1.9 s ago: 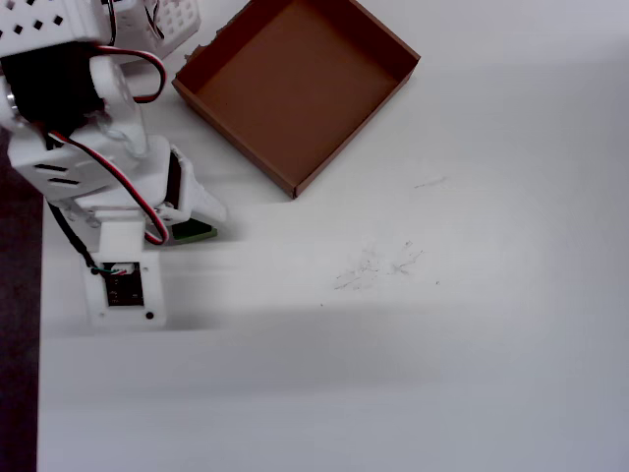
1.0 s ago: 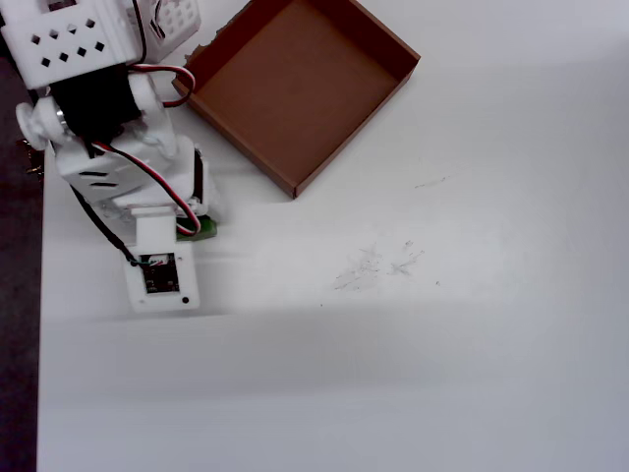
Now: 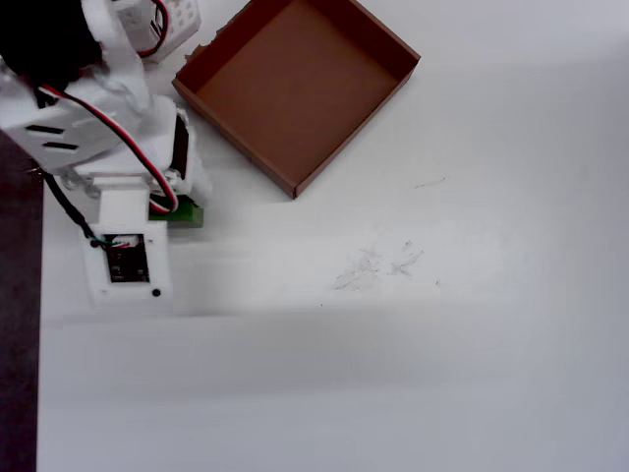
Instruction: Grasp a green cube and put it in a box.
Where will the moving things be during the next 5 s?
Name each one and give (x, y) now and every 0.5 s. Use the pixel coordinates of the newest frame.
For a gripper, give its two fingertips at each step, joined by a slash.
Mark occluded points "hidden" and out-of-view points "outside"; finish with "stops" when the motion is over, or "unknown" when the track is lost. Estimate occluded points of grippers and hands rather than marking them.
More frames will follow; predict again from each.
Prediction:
green cube: (179, 203) (250, 153) hidden (289, 99) hidden (289, 99) stops
white robot gripper: (209, 199)/(158, 206) (287, 134)/(237, 151) (317, 85)/(275, 108) (320, 88)/(269, 115) (329, 106)/(251, 140) (261, 165)/(161, 175) (156, 170)/(101, 164) (148, 149)/(101, 147) (150, 150)/(104, 147) (142, 152)/(95, 145) (137, 152)/(89, 145)

